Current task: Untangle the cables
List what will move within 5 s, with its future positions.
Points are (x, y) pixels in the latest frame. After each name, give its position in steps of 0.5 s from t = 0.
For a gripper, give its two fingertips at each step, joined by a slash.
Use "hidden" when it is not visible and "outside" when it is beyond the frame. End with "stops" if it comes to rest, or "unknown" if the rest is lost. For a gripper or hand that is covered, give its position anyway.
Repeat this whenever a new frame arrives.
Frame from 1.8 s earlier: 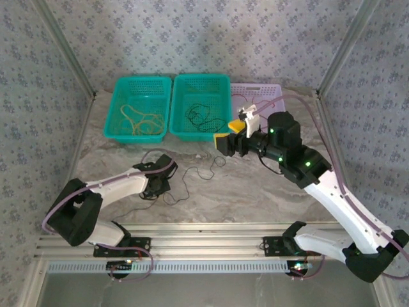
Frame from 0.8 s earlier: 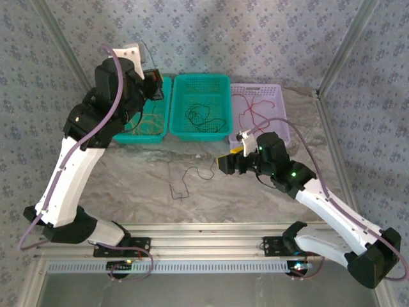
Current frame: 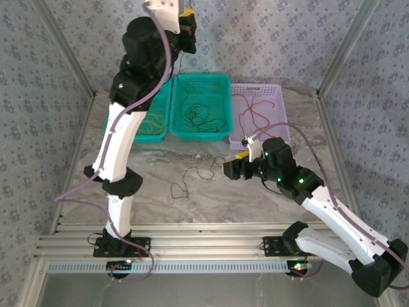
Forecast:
thin black cable: (181, 75) (189, 93) (197, 109) (199, 118) stops
thin black cable: (197, 177) (197, 177) (197, 177) (197, 177) (197, 177) (197, 178) (196, 179) (196, 173) (199, 138) (203, 103) (210, 110)
robot's left gripper: (189, 12)/(189, 12) (200, 35)/(200, 35) (212, 72)/(219, 72) (208, 70)/(225, 70) (159, 78)/(187, 77) (119, 125)/(147, 121) (105, 146)/(133, 140) (101, 152)/(129, 145) stops
robot's right gripper: (223, 164)/(236, 157) (223, 166)/(236, 160) (221, 167)/(235, 161) (223, 164)/(237, 160) (214, 167)/(229, 165) (210, 163)/(223, 162) (219, 160)/(221, 160) (214, 154)/(215, 154) (201, 102)/(201, 102) (196, 43)/(196, 43) (210, 63)/(210, 63)

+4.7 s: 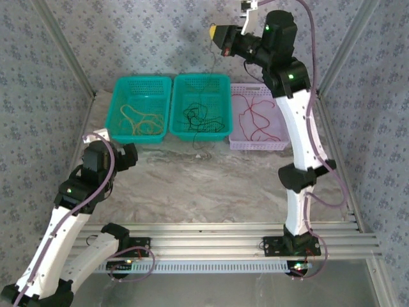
thin black cable: (204, 89) (211, 119) (207, 126) (207, 126) (206, 125) (205, 122) (204, 115) stops
robot's left gripper: (101, 153)/(128, 146) (102, 153)/(129, 146) (102, 153)/(129, 146) (103, 153)/(130, 146) (103, 153)/(130, 146) (104, 153)/(131, 146) (104, 153)/(131, 146) (105, 153)/(131, 146) (108, 160)/(134, 154) (107, 164)/(132, 157) (101, 159)/(126, 152)
robot's right gripper: (211, 30)/(211, 30) (211, 83)/(211, 83) (200, 97)/(211, 98) (204, 139)/(215, 136) (204, 143)/(213, 139) (201, 127)/(202, 127) (195, 85)/(206, 82) (218, 96)/(235, 90) (281, 133)/(306, 138) (282, 150)/(303, 155) (281, 147)/(303, 152)

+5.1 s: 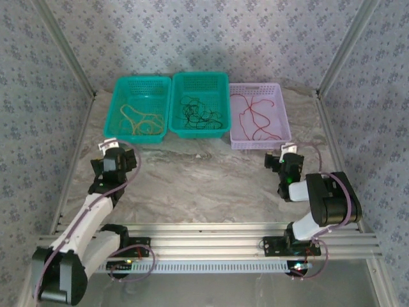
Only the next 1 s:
robot's left gripper: (101, 159)/(125, 152) (108, 157)/(131, 152) (110, 151)/(132, 147)
robot's right gripper: (272, 153)/(294, 155) (276, 146)/(299, 148) (276, 146)/(299, 148)

